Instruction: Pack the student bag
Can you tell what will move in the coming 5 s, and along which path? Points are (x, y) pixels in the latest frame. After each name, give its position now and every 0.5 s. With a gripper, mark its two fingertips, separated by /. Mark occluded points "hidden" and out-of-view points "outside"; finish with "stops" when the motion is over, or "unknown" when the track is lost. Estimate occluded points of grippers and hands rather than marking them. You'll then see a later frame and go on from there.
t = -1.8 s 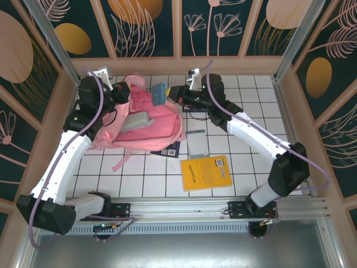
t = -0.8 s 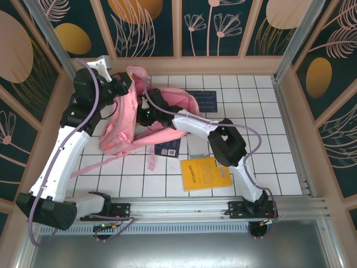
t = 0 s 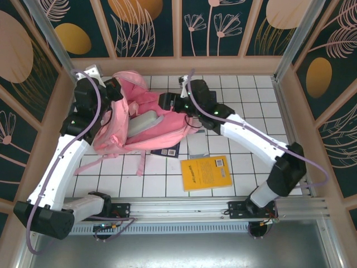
pink backpack: (139, 117) (133, 116) (128, 115) (123, 114) (122, 114) stops
small white notepad: (197, 144) (198, 142) (199, 140) (200, 138) (205, 135) (205, 135) (202, 133) stops
robot's left gripper: (114, 81)/(114, 80) (120, 84)/(120, 84) (122, 90)/(135, 84) (152, 83)/(169, 82) (188, 116)/(200, 117) (188, 128)/(200, 128) (193, 133)/(205, 132) (193, 133)/(204, 133) (192, 114)/(204, 115) (188, 124)/(201, 125) (190, 124)/(201, 124)
robot's right gripper: (160, 99)/(174, 100) (194, 129)/(208, 130) (189, 145)/(199, 148) (198, 137)/(208, 140) (218, 126)/(227, 132) (214, 139)/(220, 145) (212, 138)/(217, 143) (213, 135)/(217, 138) (215, 138)/(218, 141) (211, 139)/(217, 145) (207, 136)/(212, 142)

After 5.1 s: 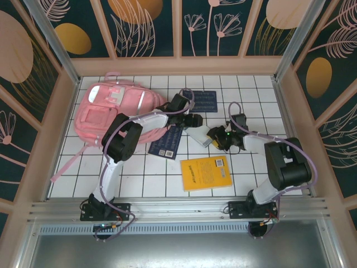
small white notepad: (200, 133) (201, 134) (203, 134) (205, 135) (205, 132) (203, 111) (205, 108) (208, 111) (211, 113) (213, 117) (212, 118)
robot's left gripper: (190, 124)/(201, 124) (191, 125)/(201, 125) (191, 127)/(202, 126) (193, 129)/(203, 128) (199, 132)/(201, 131) (197, 110)/(198, 110) (194, 108)/(195, 108) (195, 110)/(195, 110) (174, 98)/(184, 97) (130, 95)/(142, 93) (143, 110)/(150, 108)
robot's right gripper: (207, 136)/(212, 142) (207, 125)/(211, 131) (212, 130)/(217, 135) (213, 141)/(217, 145) (212, 140)/(217, 144) (215, 116)/(227, 124) (211, 116)/(212, 117) (211, 115)/(212, 117) (218, 117)/(219, 117) (219, 121)/(220, 122) (219, 122)/(220, 123)

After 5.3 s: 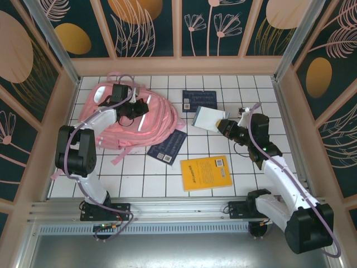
pink backpack: (128, 116) (135, 116) (142, 115) (144, 115) (146, 114) (138, 112) (134, 114) (131, 117) stops
small white notepad: (210, 119) (194, 115) (178, 110) hidden hidden hidden hidden hidden hidden hidden hidden
yellow book: (206, 173) (206, 173) (206, 173) (206, 173) (206, 173) (206, 173) (206, 173) (205, 172) (205, 168) (204, 160) (204, 153)
robot's left gripper: (148, 110)/(148, 110) (137, 92)/(138, 92) (135, 87)/(135, 87) (137, 86)/(137, 86) (132, 85)/(132, 85) (122, 85)/(122, 85) (121, 84)/(121, 84) (134, 89)/(143, 85) (179, 115)/(188, 115) (189, 140)/(199, 139) (195, 143)/(204, 142)
robot's right gripper: (217, 124)/(219, 125) (214, 122)/(215, 123) (186, 113)/(187, 114) (138, 117)/(143, 119) (152, 105)/(164, 111) (189, 115)/(202, 119) (203, 165)/(207, 166) (214, 189)/(215, 189) (219, 163)/(219, 163) (220, 146)/(229, 156) (213, 151)/(219, 161)

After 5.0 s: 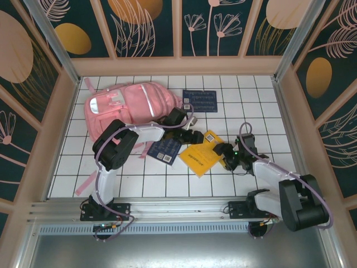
yellow book: (204, 153) (206, 151) (207, 148) (207, 136) (203, 124) (200, 112) (197, 99) (197, 95) (199, 95) (211, 99) (220, 115)
robot's left gripper: (195, 143)/(204, 143) (195, 143)/(203, 142) (192, 140)/(202, 139) (185, 129)/(193, 125) (195, 123)/(195, 120) (195, 122)/(195, 121) (188, 102)/(188, 101) (188, 98)/(187, 96) (189, 100)/(189, 98) (184, 106)/(186, 101) (144, 91)/(152, 85)
robot's right gripper: (213, 151)/(219, 161) (213, 141)/(217, 148) (215, 143)/(216, 144) (215, 131)/(216, 132) (213, 125)/(214, 125) (213, 123)/(214, 124) (209, 115)/(214, 125) (203, 108)/(203, 115) (203, 103)/(203, 105) (220, 105)/(220, 107) (220, 119)/(222, 121)

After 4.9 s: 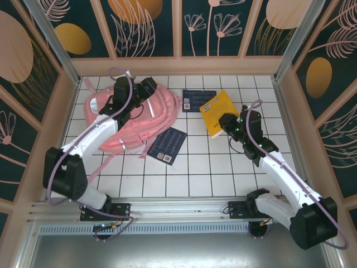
pink backpack: (130, 117) (130, 117) (132, 116) (141, 117) (156, 123) (161, 126) (159, 126) (157, 125) (145, 120) (131, 119) (127, 124)
yellow book: (220, 113) (220, 119) (220, 120) (216, 117) (203, 115) hidden hidden hidden hidden hidden hidden
navy book with two codes: (167, 145) (167, 145) (167, 145) (170, 148) (177, 155) (180, 158) (180, 158) (180, 158) (180, 158) (180, 158) (186, 154)
robot's left gripper: (146, 88)/(154, 82) (148, 102)/(154, 98) (154, 99)/(154, 99) (148, 87)/(148, 87) (149, 101)/(149, 101) (152, 101)/(152, 101) (154, 101)/(155, 101) (148, 100)/(148, 100) (128, 93)/(129, 93) (128, 96)/(133, 95) (135, 104)/(143, 102)
robot's right gripper: (222, 118)/(223, 119) (221, 123)/(223, 124) (221, 125)/(223, 127) (222, 110)/(224, 111) (208, 109)/(209, 110) (202, 127)/(204, 128) (156, 130)/(158, 131) (157, 114)/(168, 120) (186, 100)/(198, 104) (180, 143)/(183, 143) (183, 151)/(183, 151)

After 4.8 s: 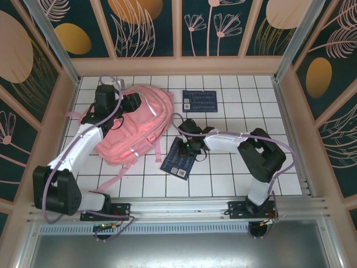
navy book with two codes: (180, 158) (194, 149) (196, 150) (197, 152) (197, 154) (198, 152) (200, 150) (202, 147) (200, 139) (195, 128) (192, 122)
robot's left gripper: (130, 100)/(138, 97) (158, 118)/(166, 118) (171, 142)/(179, 142) (183, 136)/(192, 136) (187, 146)/(196, 146) (188, 148)/(195, 147) (190, 152)/(197, 150) (190, 151)/(197, 150) (182, 144)/(191, 142) (183, 114)/(188, 116) (185, 117)/(185, 118)
robot's right gripper: (181, 154)/(181, 154) (196, 145)/(196, 145) (207, 140)/(215, 143) (210, 157)/(219, 166) (204, 153)/(211, 163) (202, 151)/(210, 161) (196, 135)/(202, 143) (203, 143)/(207, 149) (206, 142)/(207, 143) (202, 120)/(202, 120) (198, 124)/(198, 124)

